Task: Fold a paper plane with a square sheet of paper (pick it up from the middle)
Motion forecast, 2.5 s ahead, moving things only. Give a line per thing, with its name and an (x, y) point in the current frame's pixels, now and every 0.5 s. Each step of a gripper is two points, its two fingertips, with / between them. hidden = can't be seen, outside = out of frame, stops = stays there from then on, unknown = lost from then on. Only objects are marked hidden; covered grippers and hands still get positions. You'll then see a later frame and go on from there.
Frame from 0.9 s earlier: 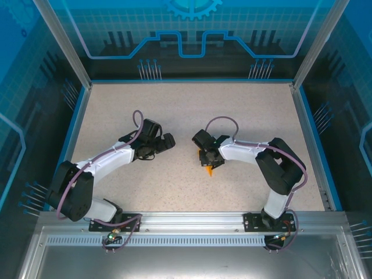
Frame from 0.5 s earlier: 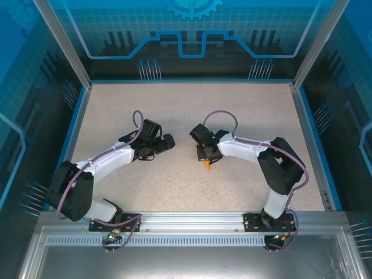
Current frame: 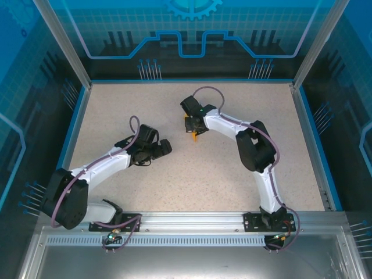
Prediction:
robot's left gripper: (149, 156)/(167, 149) (148, 157)/(166, 150) (142, 147)/(162, 140) (113, 134)/(134, 127) (110, 138)/(130, 133) (121, 132)/(141, 131)
robot's right gripper: (194, 128)/(195, 127) (192, 129)/(194, 128) (188, 118)/(200, 118) (241, 120)/(264, 123) (257, 138)/(278, 140) (246, 131)/(267, 130)

